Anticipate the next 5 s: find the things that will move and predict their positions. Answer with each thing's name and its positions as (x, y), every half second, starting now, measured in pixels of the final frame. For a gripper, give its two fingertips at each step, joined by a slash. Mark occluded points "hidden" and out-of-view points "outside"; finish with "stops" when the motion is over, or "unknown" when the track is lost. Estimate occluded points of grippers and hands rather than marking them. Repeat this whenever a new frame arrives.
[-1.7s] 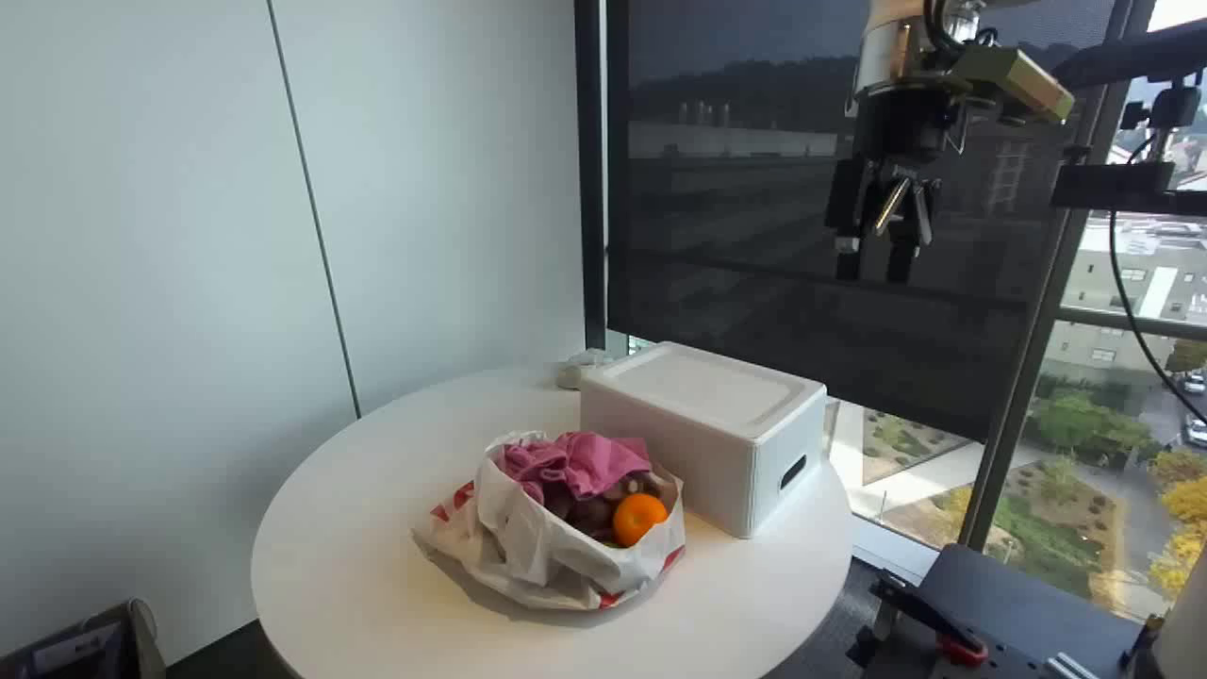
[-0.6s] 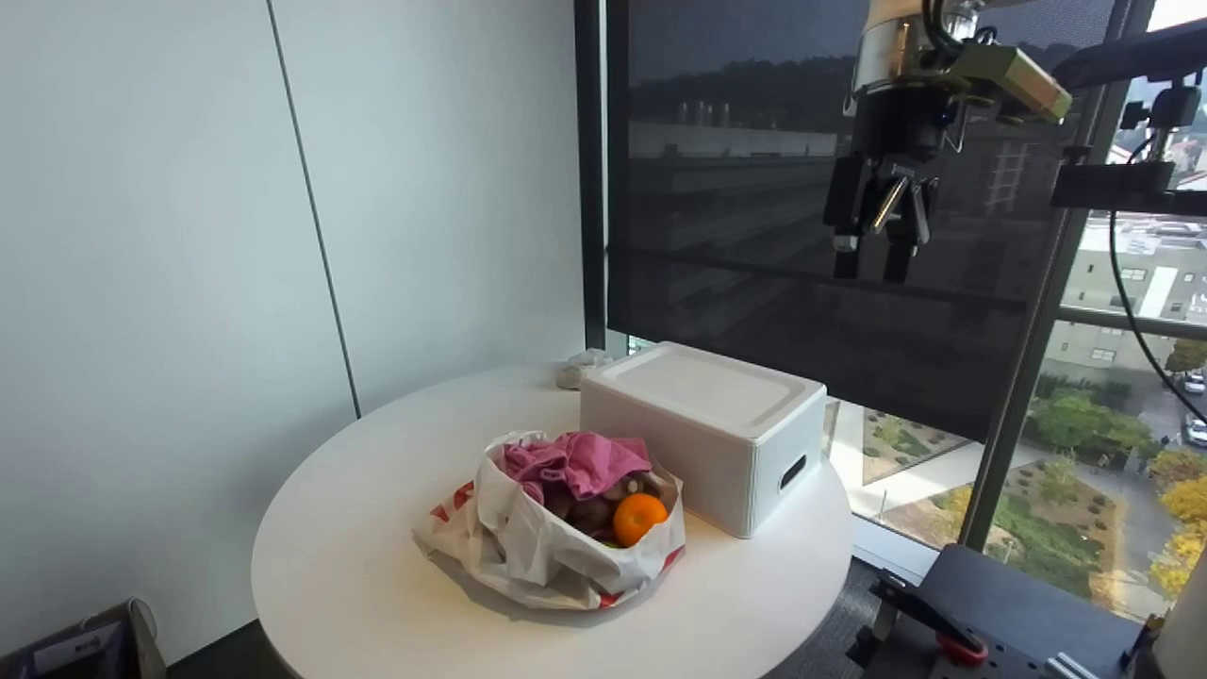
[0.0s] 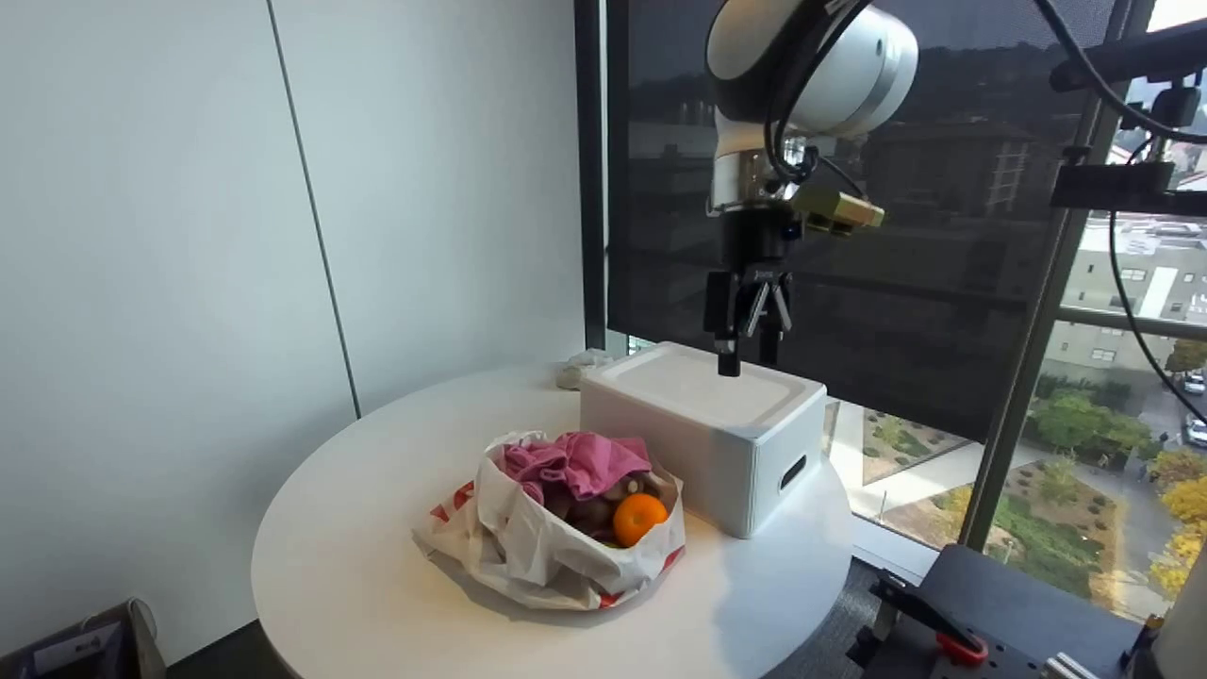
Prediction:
pink cloth: (575, 464) (575, 464) (575, 464) (575, 464) (577, 466) (579, 464) (578, 444) (592, 388) (639, 327) (670, 295) (673, 321)
gripper: (770, 363)/(734, 374) (663, 411)/(631, 435) (592, 425)/(554, 446) (577, 441)/(539, 462) (571, 462)/(542, 479) (564, 470)/(556, 475) (578, 443)/(572, 445) (599, 350)/(593, 351) (655, 241)/(648, 242) (681, 287)/(675, 289) (684, 335)/(676, 338)

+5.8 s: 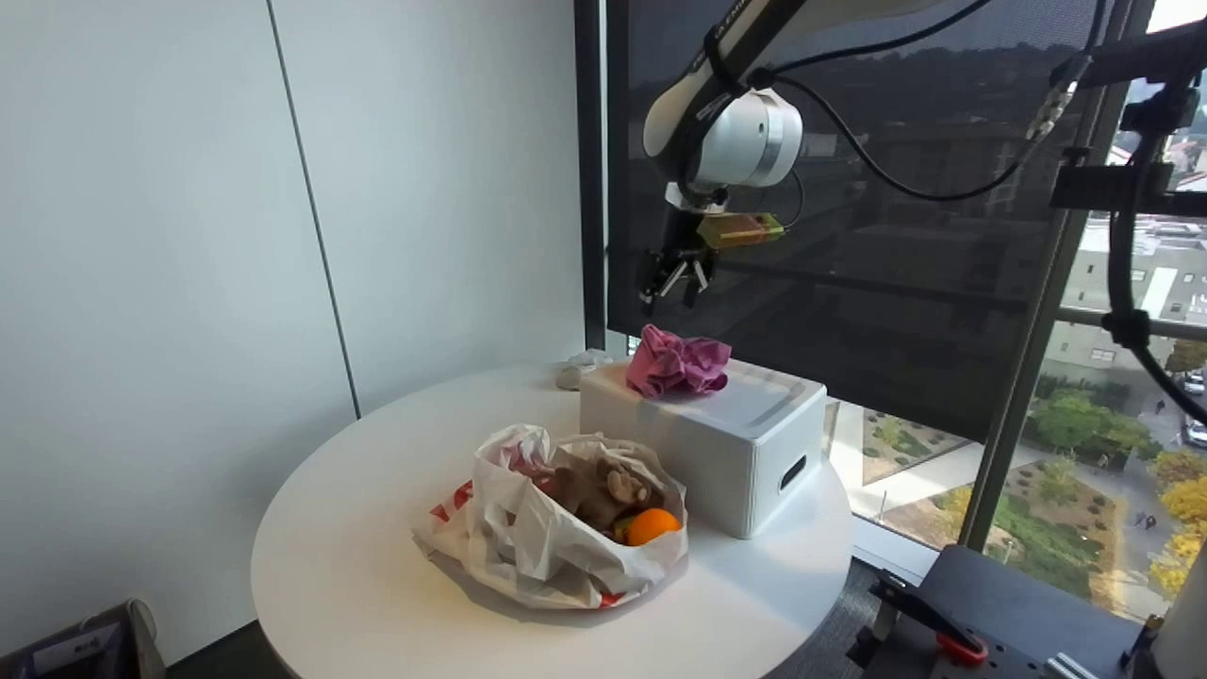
brown plush toy: (600, 494) (600, 494) (600, 494) (600, 494) (600, 494) (599, 496) (591, 475) (560, 373) (621, 260) (682, 285) (698, 339)
gripper: (688, 306)/(650, 315) (662, 375)/(632, 392) (637, 447)/(620, 478) (593, 474)/(576, 508) (589, 480)/(580, 518) (587, 498)/(583, 522) (584, 490)/(581, 497) (564, 371)/(559, 374) (627, 264)/(621, 267) (684, 286)/(678, 289) (698, 342)/(692, 345)

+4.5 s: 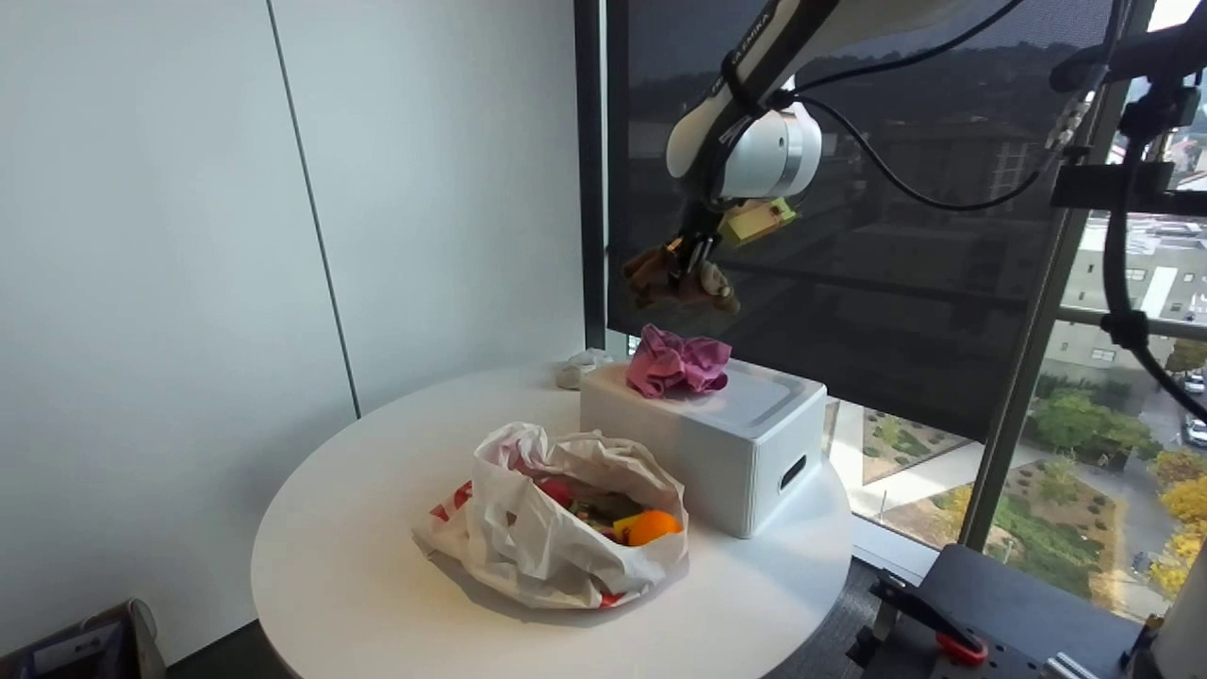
brown plush toy: (681, 281) (697, 336) stops
gripper: (682, 282)/(676, 285) (698, 340)/(692, 343) (699, 340)/(682, 347) (703, 317)/(665, 330) (665, 326)/(628, 341) (658, 405)/(626, 428) (662, 468)/(633, 497) (665, 496)/(636, 527) (664, 512)/(639, 538) (650, 506)/(632, 523) (663, 487)/(628, 513)

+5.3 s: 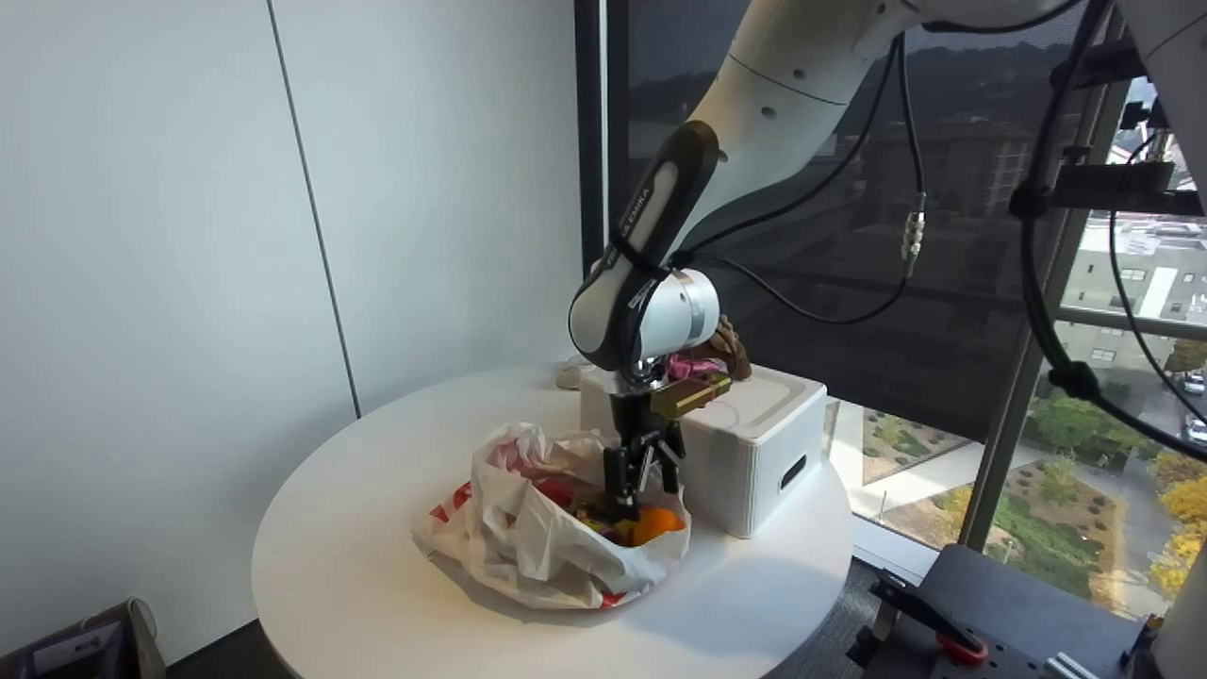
orange: (656, 530) (658, 529) (645, 492) (639, 389) (675, 351) (678, 358) (672, 360) (673, 361) (677, 362) (677, 362) hidden
gripper: (670, 492)/(636, 518) (674, 517)/(646, 540) (654, 492)/(625, 510) (656, 373)/(622, 380) (704, 337)/(670, 341) (696, 355)/(663, 362) (690, 350)/(648, 359) (697, 335)/(660, 357) (667, 361)/(637, 395) (637, 444)/(607, 483) (649, 469)/(622, 505)

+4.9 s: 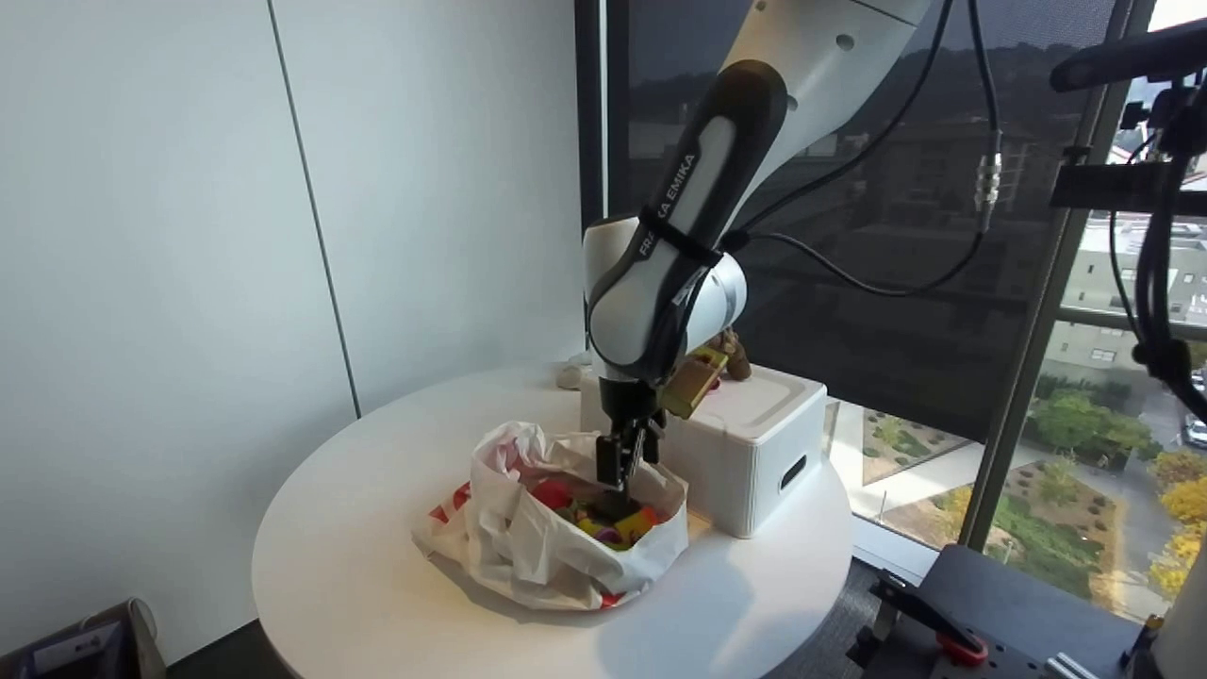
yellow tub with orange lid: (636, 526) (633, 524) (630, 522) (629, 521) (625, 511) (625, 445) (663, 358) (716, 332) (721, 359) (720, 373) (720, 373)
gripper: (649, 462)/(622, 499) (646, 487)/(618, 521) (647, 500)/(618, 531) (644, 519)/(615, 546) (634, 518)/(613, 538) (610, 450)/(585, 467) (673, 343)/(644, 351) (726, 328)/(696, 333) (734, 360)/(704, 366) (726, 329)/(683, 339) (678, 345)/(636, 363)

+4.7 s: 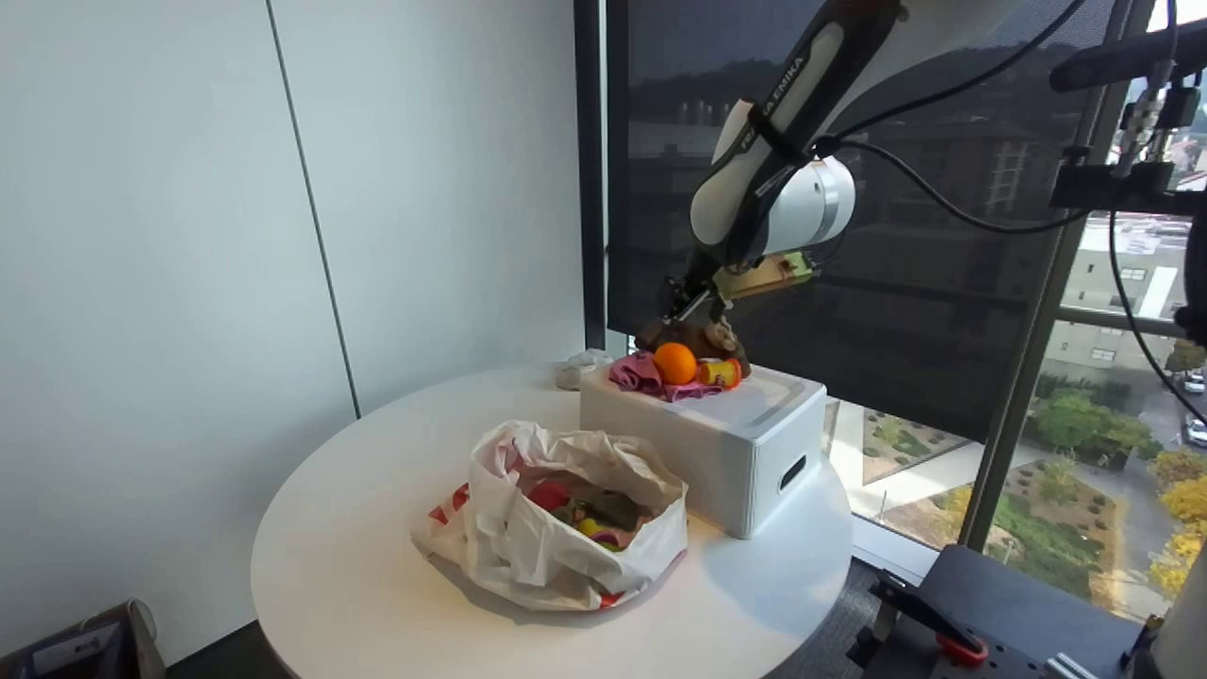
gripper: (712, 320)/(668, 332) (651, 386)/(612, 412) (647, 445)/(620, 480) (634, 493)/(615, 533) (619, 520)/(606, 562) (596, 512)/(584, 555) (599, 501)/(583, 542) (597, 518)/(564, 553) (597, 522)/(559, 555) (605, 509)/(563, 539) (604, 520)/(574, 538)

